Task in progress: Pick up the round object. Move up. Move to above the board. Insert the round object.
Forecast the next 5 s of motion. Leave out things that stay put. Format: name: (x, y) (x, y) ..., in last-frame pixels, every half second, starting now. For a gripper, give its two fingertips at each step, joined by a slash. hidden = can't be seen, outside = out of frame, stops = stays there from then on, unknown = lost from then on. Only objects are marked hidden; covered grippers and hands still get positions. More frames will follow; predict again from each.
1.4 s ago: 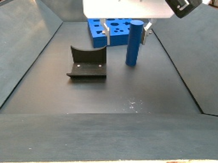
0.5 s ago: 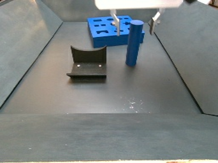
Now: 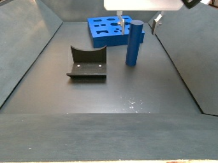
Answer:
blue cylinder peg: (134, 43) (135, 43) (136, 42) (138, 42) (139, 42) (140, 42) (141, 41) (142, 41) (142, 41) (143, 41) (144, 35)
gripper: (125, 33)/(150, 33) (136, 39)/(147, 39) (136, 38)/(147, 38) (137, 37)/(148, 37) (137, 37)/(148, 37) (137, 37)/(148, 37) (137, 37)/(148, 37) (137, 37)/(148, 37) (137, 37)/(148, 37) (137, 37)/(148, 37) (140, 30)/(151, 30)

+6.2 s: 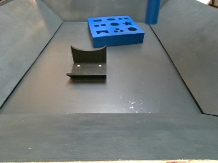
blue cylinder peg: (154, 2) hidden hidden hidden hidden hidden hidden (112, 3) (114, 9) (115, 12) (116, 13)
gripper: outside outside outside outside outside outside outside outside outside (112, 1)/(120, 2) (113, 4)/(121, 5)

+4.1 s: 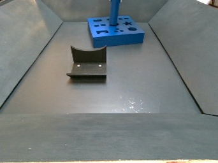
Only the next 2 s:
blue cylinder peg: (114, 11) (115, 12) (116, 13) (117, 15) (115, 17)
gripper: outside/(119, 1) (112, 1)/(120, 2) (113, 4)/(121, 5) (112, 13)/(119, 14) (110, 15)/(118, 15)

